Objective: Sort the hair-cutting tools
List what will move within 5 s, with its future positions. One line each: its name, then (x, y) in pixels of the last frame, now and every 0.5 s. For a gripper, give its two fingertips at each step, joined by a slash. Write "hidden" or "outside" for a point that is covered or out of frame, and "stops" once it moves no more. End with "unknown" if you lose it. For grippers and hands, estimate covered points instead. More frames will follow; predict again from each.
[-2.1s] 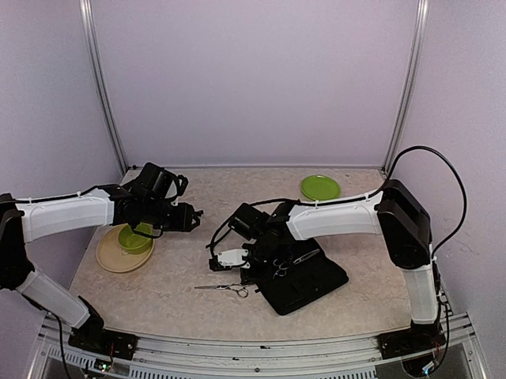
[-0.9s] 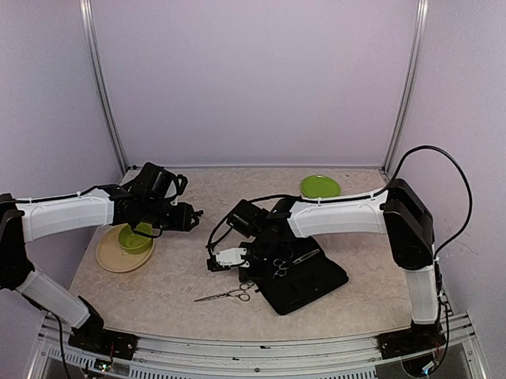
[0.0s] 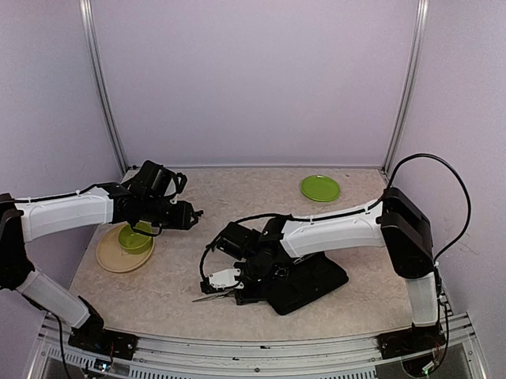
silver thinning scissors: (226, 295) (225, 295) (223, 295) (224, 299) (228, 303) (228, 294) (249, 267) (297, 241) (306, 241) (311, 242) (305, 244)
robot's left gripper: (183, 219)/(197, 219) (184, 219)/(197, 219) (184, 219)/(197, 220) (184, 218)/(197, 218) (183, 216)/(197, 217) (182, 213)/(196, 213) (186, 217)/(199, 218) (226, 258)/(229, 259) (241, 271)/(241, 271) (248, 270)/(248, 270) (252, 266)/(252, 266)
robot's right gripper: (239, 304)/(238, 297) (235, 299)/(234, 292) (232, 298)/(231, 294) (232, 303)/(231, 296) (238, 306)/(238, 301) (238, 297)/(238, 297) (256, 262)/(256, 262) (312, 241)/(312, 241) (316, 240)/(316, 240) (321, 241)/(321, 241) (310, 249)/(310, 249)

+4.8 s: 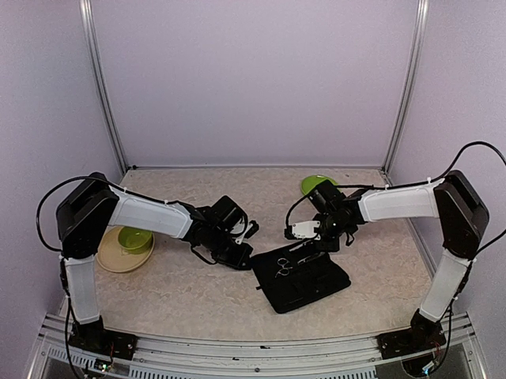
silver thinning scissors: (311, 240) (296, 250) (286, 253) stops
robot's left gripper: (250, 268)/(250, 268) (252, 266)/(252, 266) (252, 266)/(252, 266) (252, 266)/(252, 266) (243, 261)/(250, 264) (213, 219)/(224, 221) (205, 235)/(212, 239) (206, 243)/(212, 247) (208, 242)/(213, 246) (206, 238)/(213, 243) (206, 243)/(212, 247)
robot's right gripper: (315, 243)/(315, 243) (303, 252)/(303, 252) (292, 255)/(292, 255) (288, 249)/(289, 246) (308, 244)/(309, 238) (317, 268)/(316, 258) (318, 272)/(317, 262) stops

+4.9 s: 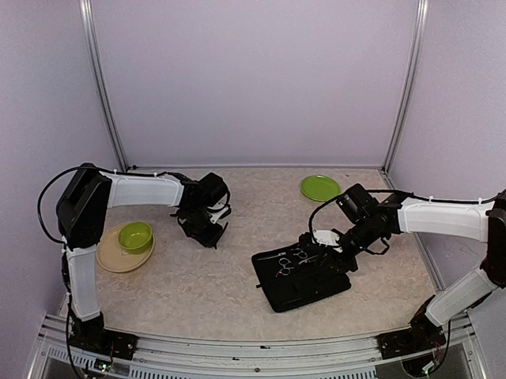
black hair clip: (219, 236) (220, 235) (239, 225) (258, 271) (271, 304) (277, 305) (282, 299) (287, 294) (281, 281) (281, 287) (281, 292)
robot's left gripper: (206, 242)/(212, 246) (209, 245)/(211, 246) (226, 238)/(227, 238) (244, 279)/(244, 279) (253, 314)/(253, 315) (252, 311)/(252, 312) (259, 303)/(260, 304) (266, 299)/(266, 299) (258, 287)/(258, 287) (259, 291)/(259, 292) (257, 297)/(257, 297)
robot's right gripper: (317, 274)/(316, 265) (319, 276)/(317, 267) (327, 293)/(324, 282) (323, 303)/(321, 295) (324, 299)/(322, 291) (325, 298)/(323, 290) (324, 297)/(322, 289) (323, 296)/(321, 288) (324, 294)/(322, 285) (337, 277)/(336, 266) (340, 292)/(338, 282)

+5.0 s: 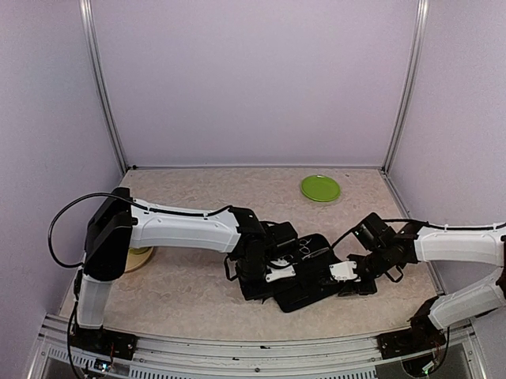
black hair clip: (281, 292) (289, 288) (297, 284) (298, 281) (299, 279) stops
robot's left gripper: (257, 298)/(257, 299) (267, 297)/(267, 298) (276, 291)/(276, 292) (282, 288)/(283, 288) (284, 284)/(284, 285) (294, 285)/(294, 285) (288, 278)/(292, 289) (230, 206)/(244, 216) (193, 198)/(207, 202) (185, 203)/(198, 210) (191, 211)/(201, 217)
robot's right gripper: (340, 294)/(338, 284) (335, 295)/(334, 289) (334, 295)/(334, 293) (334, 295)/(334, 293) (334, 295)/(334, 293) (333, 295)/(333, 293) (333, 295)/(332, 293) (321, 281)/(318, 265) stops

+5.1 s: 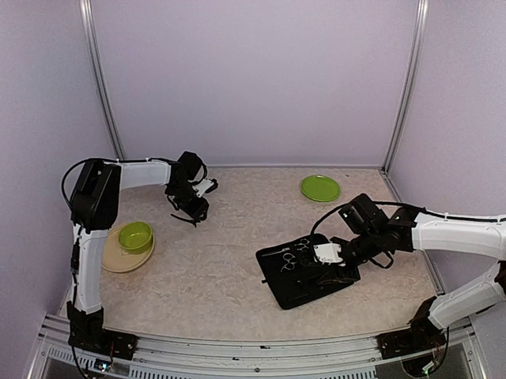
black hair clip: (186, 220) (187, 220) (187, 220) (187, 220) (195, 234) (202, 246) (205, 250) (209, 252) (214, 253) (224, 272) (230, 285)
robot's left gripper: (196, 213)/(206, 220) (201, 208)/(214, 215) (172, 198)/(186, 200) (173, 209)/(184, 209) (188, 226)/(197, 228) (207, 245)/(218, 250) (188, 245)/(201, 253) (199, 244)/(209, 256) (218, 251)/(225, 260) (227, 269)/(232, 275) (229, 277)/(238, 287)
robot's right gripper: (318, 282)/(315, 268) (317, 283)/(315, 269) (318, 284)/(315, 270) (318, 284)/(315, 271) (318, 286)/(316, 273) (316, 285)/(313, 272) (317, 287)/(315, 274) (318, 285)/(315, 272) (319, 286)/(316, 273) (319, 286)/(316, 273) (297, 275)/(293, 262)

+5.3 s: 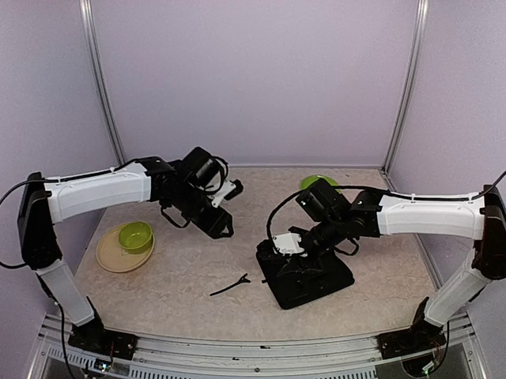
black hair clip: (231, 285) (231, 285) (231, 286) (238, 284) (294, 252) (340, 247) (357, 269) (354, 271) (348, 271) (342, 275) (336, 278)
robot's left gripper: (219, 226)/(231, 234) (186, 181)/(201, 184) (180, 174)/(195, 177) (181, 175)/(195, 177) (203, 197)/(216, 202) (246, 255)/(253, 264) (264, 298)/(268, 306) (266, 301)/(270, 310) (271, 302)/(275, 311) stops
robot's right gripper: (278, 276)/(275, 263) (255, 288)/(253, 278) (249, 285)/(249, 278) (248, 280)/(248, 280) (268, 238)/(268, 238) (350, 249)/(350, 249) (372, 265)/(372, 265) (366, 267)/(366, 267) (360, 266)/(360, 266) (352, 274)/(352, 274) (345, 279)/(345, 279)

